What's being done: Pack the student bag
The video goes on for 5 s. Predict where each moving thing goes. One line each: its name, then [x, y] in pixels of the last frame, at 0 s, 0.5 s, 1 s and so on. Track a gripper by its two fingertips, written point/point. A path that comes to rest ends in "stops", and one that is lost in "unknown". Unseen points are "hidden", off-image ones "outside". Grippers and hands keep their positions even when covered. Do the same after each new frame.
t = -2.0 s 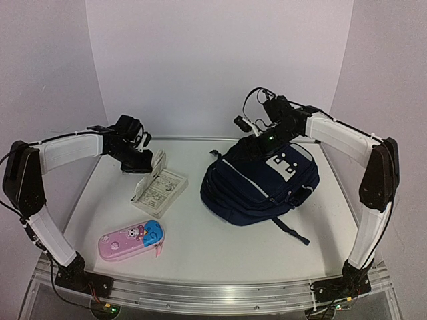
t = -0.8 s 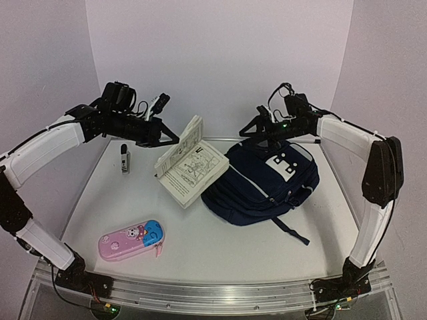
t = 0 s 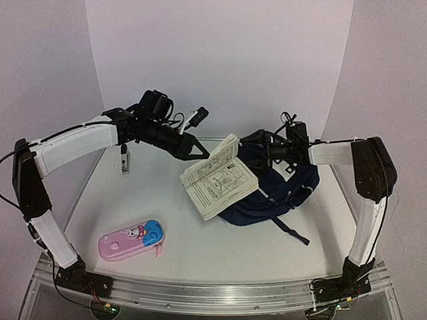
green paperback book: [219, 179] [221, 191] [221, 198] [220, 197] [217, 200] [216, 199] [232, 171] [256, 154] [273, 155] [270, 169] [267, 168]
left gripper: [210, 155]/[208, 158] [220, 184]/[216, 186] [225, 203]/[217, 207] [225, 209]/[206, 216] [223, 212]/[203, 220] [223, 214]/[203, 222] [212, 176]/[205, 181] [205, 152]/[204, 155] [213, 142]/[211, 148] [224, 153]/[219, 171] [232, 163]/[225, 182]
right gripper: [240, 140]/[248, 165] [245, 147]/[252, 170] [245, 157]/[252, 176] [238, 174]/[249, 185] [232, 179]/[245, 187] [233, 185]/[240, 189] [251, 158]/[256, 162] [276, 144]/[280, 146] [297, 149]/[302, 146] [302, 160]/[307, 176] [300, 161]/[305, 177]

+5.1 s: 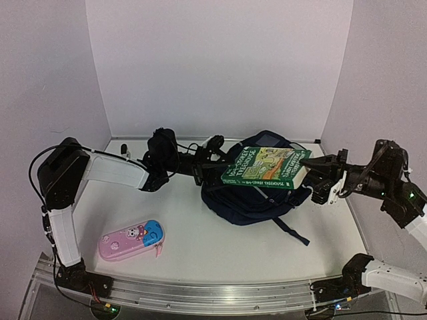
green paperback book: [266, 167] [264, 171] [263, 169] [239, 167] [179, 132] [155, 163] [148, 161] [153, 165] [161, 170] [172, 176] [208, 164]
left gripper: [233, 164]/[226, 184] [239, 159]/[228, 181] [238, 163]/[230, 174] [216, 165]/[212, 172] [161, 138]/[157, 145] [143, 167]/[137, 174] [135, 167]/[130, 174] [139, 170]/[134, 177] [145, 174]/[140, 181] [155, 179]/[149, 185] [192, 166]/[187, 172]
right gripper: [300, 161]/[304, 177] [298, 165]/[304, 177] [299, 167]/[305, 180] [298, 145]/[296, 183] [276, 154]/[288, 161] [234, 170]/[245, 177] [216, 187]/[229, 197] [218, 175]/[228, 184] [225, 156]/[232, 163] [231, 139]/[236, 143] [229, 138]/[234, 143]

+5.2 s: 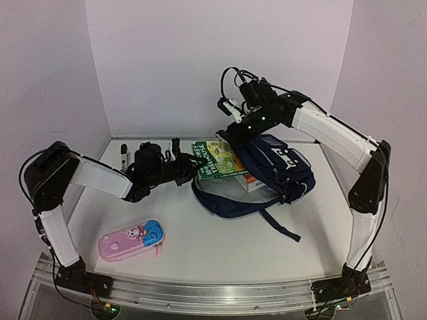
green paperback book: [223, 159] [242, 155] [245, 158] [248, 160] [248, 165] hidden hidden hidden hidden hidden hidden
pink and blue pencil case: [131, 241] [131, 241] [131, 241] [131, 241] [131, 241] [131, 241] [135, 238] [153, 225] [171, 211] stops
left gripper: [207, 161]/[202, 167] [231, 157]/[225, 163] [223, 159]/[223, 167] [216, 160]/[220, 171] [172, 190]/[182, 204] [129, 228]/[160, 239] [132, 231]/[162, 244] [148, 217]/[178, 227] [165, 202]/[194, 209] [158, 205]/[166, 217] [151, 209]/[135, 225]
right gripper: [229, 138]/[234, 143] [228, 138]/[233, 143] [231, 138]/[236, 143] [234, 139]/[238, 143] [232, 156]/[238, 162] [229, 168]/[238, 175] [229, 169]/[239, 175] [231, 169]/[243, 174] [234, 169]/[248, 173] [218, 182]/[227, 191] [201, 197]/[204, 209]

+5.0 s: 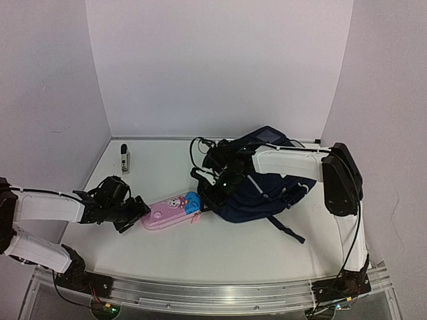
pink and blue pencil case: [171, 211] [172, 209] [173, 209] [174, 210] [174, 211] [174, 212] [176, 215] [180, 219] [183, 220] [187, 220] [191, 215]
left gripper: [150, 209]/[133, 225] [152, 209]/[140, 223] [151, 204]/[143, 214] [146, 193]/[142, 199] [148, 190]/[142, 195] [158, 195]/[144, 203] [169, 202]/[154, 212] [179, 209]/[166, 218] [183, 211]/[170, 219] [187, 209]/[174, 217] [193, 207]/[184, 213]
right gripper: [200, 198]/[202, 211] [196, 200]/[199, 212] [195, 197]/[199, 207] [196, 190]/[203, 197] [198, 196]/[209, 198] [201, 216]/[217, 213] [199, 223]/[216, 219] [197, 223]/[214, 219] [201, 224]/[217, 219] [204, 225]/[221, 220] [203, 219]/[219, 215]

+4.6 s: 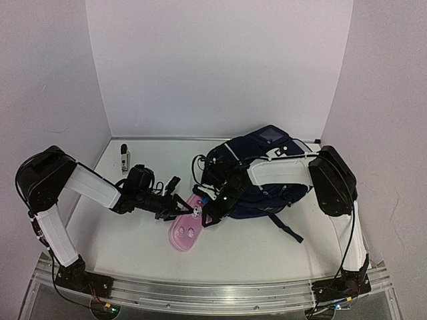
pink and blue pencil case: [189, 221] [192, 214] [199, 209] [212, 222] [217, 202] [219, 183] [208, 177] [171, 161] [148, 160] [163, 169] [189, 179]
left gripper: [193, 211]/[181, 218] [193, 206]/[184, 211] [198, 203]/[191, 206] [209, 217]/[203, 219] [203, 209]/[197, 212] [196, 200]/[190, 204] [191, 193]/[187, 197] [164, 176]/[159, 183] [146, 174]/[141, 181] [159, 181]/[153, 187] [180, 189]/[174, 195]
right gripper: [204, 226]/[221, 221] [203, 216]/[219, 213] [243, 167]/[250, 171] [237, 201]/[243, 204] [242, 187]/[248, 189] [247, 171]/[252, 174] [245, 168]/[251, 170] [229, 179]/[239, 187] [213, 187]/[228, 197] [216, 176]/[229, 185] [225, 158]/[234, 165]

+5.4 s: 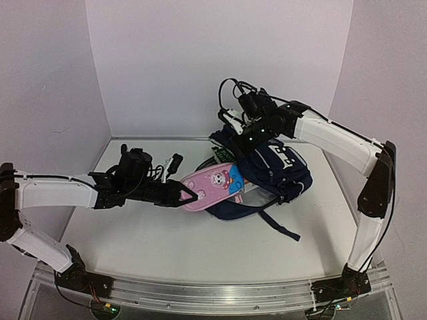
green paperback book: [240, 160] [238, 161] [237, 163] [236, 163] [232, 164] [230, 164] [232, 164] [233, 167] hidden hidden hidden
navy blue backpack: [254, 175] [250, 176] [246, 178] [244, 179] [244, 180] [246, 180] [247, 179] [247, 181] [244, 179] [241, 176] [240, 174]
pink and blue pencil case: [211, 187] [227, 189] [242, 190] [250, 191] [252, 192] [260, 189] [263, 188] [264, 189] [256, 191] [251, 193] [251, 195]
left gripper: [198, 197]/[192, 201] [213, 193]/[207, 199] [228, 190]/[222, 196] [234, 190]/[228, 196] [233, 202]/[229, 206] [242, 198]/[239, 203] [233, 183]/[228, 191] [211, 172]/[208, 179] [200, 177]/[197, 182] [212, 196]/[207, 201] [228, 215]/[223, 221]
right gripper: [233, 143]/[238, 149] [231, 141]/[236, 147] [229, 139]/[234, 144] [228, 138]/[233, 143] [226, 141]/[231, 147] [228, 144]/[233, 149] [232, 148]/[238, 153] [233, 159]/[239, 164] [216, 163]/[223, 169] [230, 158]/[237, 166] [263, 153]/[270, 163]

